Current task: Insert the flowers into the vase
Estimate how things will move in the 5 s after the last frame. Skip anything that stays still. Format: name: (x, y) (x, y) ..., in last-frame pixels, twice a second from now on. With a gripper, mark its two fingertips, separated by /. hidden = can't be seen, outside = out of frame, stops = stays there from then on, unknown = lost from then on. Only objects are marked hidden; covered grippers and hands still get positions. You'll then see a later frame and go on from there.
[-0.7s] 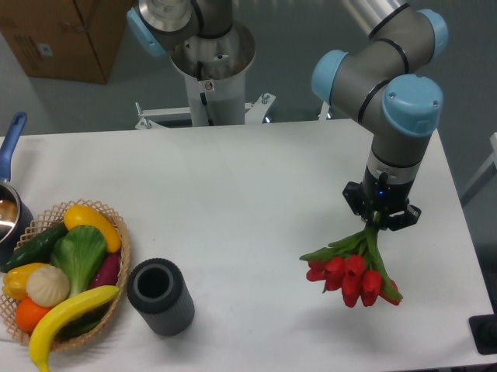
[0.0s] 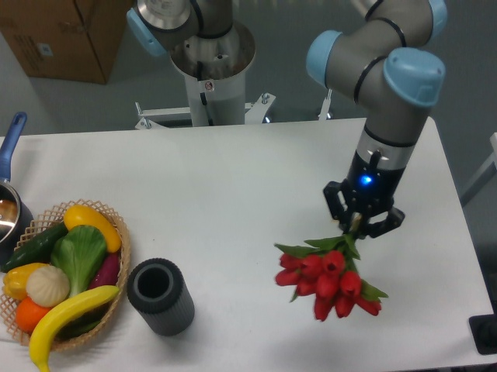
red tulip bouquet: (329, 275) (261, 250) (188, 234) (110, 229) (107, 236) (115, 246) (144, 260) (121, 255) (114, 254) (124, 260) (130, 263)
dark gray cylindrical vase: (161, 297) (161, 297) (161, 297) (161, 297) (161, 297) (161, 297) (161, 297) (159, 299) (161, 300) (167, 299) (171, 298)
gripper: (351, 239)/(351, 239) (279, 258)/(279, 258) (177, 256)/(177, 256) (125, 257)/(125, 257) (122, 269)/(122, 267) (131, 277)/(125, 261) (166, 292)/(146, 250) (202, 289)/(175, 247) (212, 282)/(182, 241) (298, 266)/(259, 236) (379, 226)/(337, 207)

